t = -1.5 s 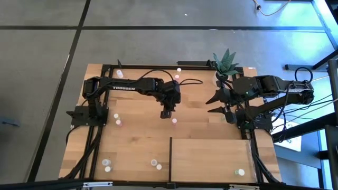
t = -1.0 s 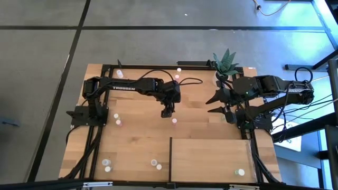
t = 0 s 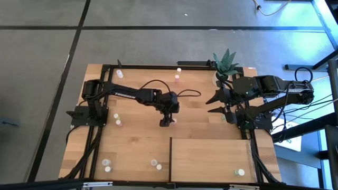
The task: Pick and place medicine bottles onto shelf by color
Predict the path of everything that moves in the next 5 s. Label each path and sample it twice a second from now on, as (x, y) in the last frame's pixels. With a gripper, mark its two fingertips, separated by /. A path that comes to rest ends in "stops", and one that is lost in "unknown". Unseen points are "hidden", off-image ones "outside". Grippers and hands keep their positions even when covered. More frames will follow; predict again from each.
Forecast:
pink medicine bottle with white cap: (174, 122) (174, 122) (174, 122) (174, 122) (174, 122) (175, 120) (175, 114) (176, 108) (178, 110) (184, 121) (184, 139)
robot's left gripper: (176, 113)/(174, 122) (176, 116)/(174, 126) (176, 116)/(174, 126) (176, 118)/(175, 124) (176, 122)/(175, 125) (177, 116)/(176, 120) (174, 104)/(174, 107) (176, 106)/(176, 110) (178, 105)/(178, 110) (185, 117)/(185, 122) (187, 137)/(186, 141)
robot's right gripper: (208, 111)/(206, 104) (208, 111)/(206, 104) (208, 111)/(206, 104) (208, 111)/(206, 104) (208, 111)/(206, 104) (208, 111)/(206, 104) (208, 111)/(206, 104) (208, 111)/(206, 104) (208, 112)/(206, 105) (212, 120)/(208, 113) (216, 129)/(211, 122)

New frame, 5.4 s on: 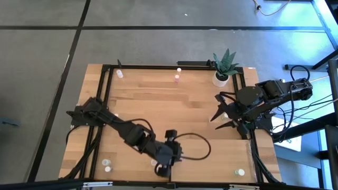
pink medicine bottle with white cap: (181, 156) (182, 155) (185, 147) (187, 138) (188, 136) stops
robot's left gripper: (182, 156)/(181, 160) (183, 154)/(183, 159) (185, 146)/(185, 150) (187, 134)/(188, 139) (188, 132)/(189, 137) (189, 131)/(190, 136) (189, 131)/(190, 135) stops
robot's right gripper: (216, 129)/(211, 122) (216, 129)/(211, 122) (215, 130)/(211, 123) (204, 137)/(200, 130) (193, 140)/(190, 133) (190, 141)/(187, 134) (189, 138)/(187, 134) stops

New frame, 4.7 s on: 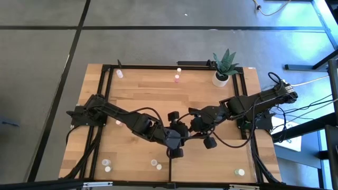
pink medicine bottle with white cap: (188, 134) (188, 134) (187, 134) (187, 134) (185, 135) (183, 134) (183, 134) (187, 137) (195, 143) (208, 148) (209, 151)
robot's left gripper: (189, 130)/(190, 137) (187, 127)/(188, 134) (184, 125)/(185, 131) (180, 123)/(181, 130) (174, 125)/(175, 132) (172, 128)/(174, 135) (177, 127)/(179, 134) (178, 128)/(179, 135) (176, 135)/(176, 142) (176, 135)/(177, 143) (181, 133)/(182, 141)
robot's right gripper: (188, 138)/(187, 134) (188, 138)/(187, 134) (188, 138)/(186, 134) (188, 138)/(186, 134) (184, 138)/(182, 134) (181, 138)/(178, 134) (181, 138)/(178, 134) (181, 138)/(179, 134) (196, 146)/(193, 142) (206, 153)/(202, 149) (209, 156)/(205, 152)

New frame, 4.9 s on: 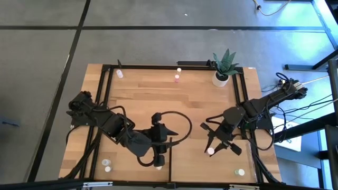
pink medicine bottle with white cap: (210, 151) (208, 150) (207, 149) (206, 148) (205, 147) (205, 147) stops
robot's left gripper: (178, 134)/(179, 142) (189, 133)/(189, 141) (192, 136)/(191, 144) (196, 139)/(194, 147) (198, 142)/(196, 149) (197, 142)/(196, 149) (200, 141)/(199, 148) (202, 137)/(202, 144) (202, 137)/(202, 144) (202, 140)/(201, 147) (202, 140)/(202, 147)
robot's right gripper: (209, 156)/(205, 152) (208, 155)/(204, 151) (207, 154)/(203, 150) (205, 152)/(201, 148) (203, 151)/(200, 147) stops

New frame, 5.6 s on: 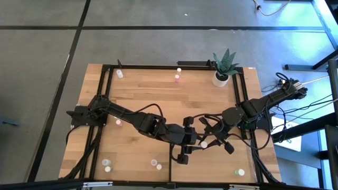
pink medicine bottle with white cap: (203, 145) (203, 144) (203, 144) (202, 144) (202, 145) (199, 149) (196, 155) (194, 160) (195, 164) (196, 166) (195, 167)
robot's left gripper: (203, 141)/(203, 148) (206, 140)/(205, 147) (206, 140)/(205, 146) (205, 141)/(205, 146) (205, 143)/(204, 147) (203, 147)/(202, 152) (198, 157)/(198, 161) (197, 160)/(197, 165) (198, 163)/(197, 168) (200, 164)/(200, 169) (199, 166)/(198, 171)
robot's right gripper: (202, 149)/(199, 145) (202, 149)/(198, 144) (202, 149)/(198, 144) (202, 149)/(198, 144) (202, 149)/(197, 142) (205, 151)/(199, 143) (214, 146)/(207, 139) (218, 149)/(211, 142) stops

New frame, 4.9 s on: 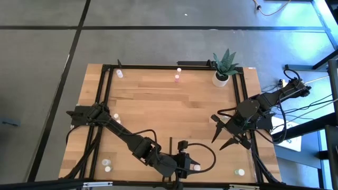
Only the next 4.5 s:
pink medicine bottle with white cap: (195, 167) (195, 167) (199, 166) (202, 164) (204, 162) (205, 164) (203, 168) (198, 172) (195, 174) (192, 176)
robot's left gripper: (199, 166)/(198, 171) (199, 166)/(198, 171) (203, 165)/(202, 170) (205, 161)/(205, 166) (208, 161)/(207, 166) (210, 163)/(209, 167) (205, 170)/(204, 175) (202, 172)/(201, 177) (197, 173)/(197, 178) (194, 174)/(193, 179)

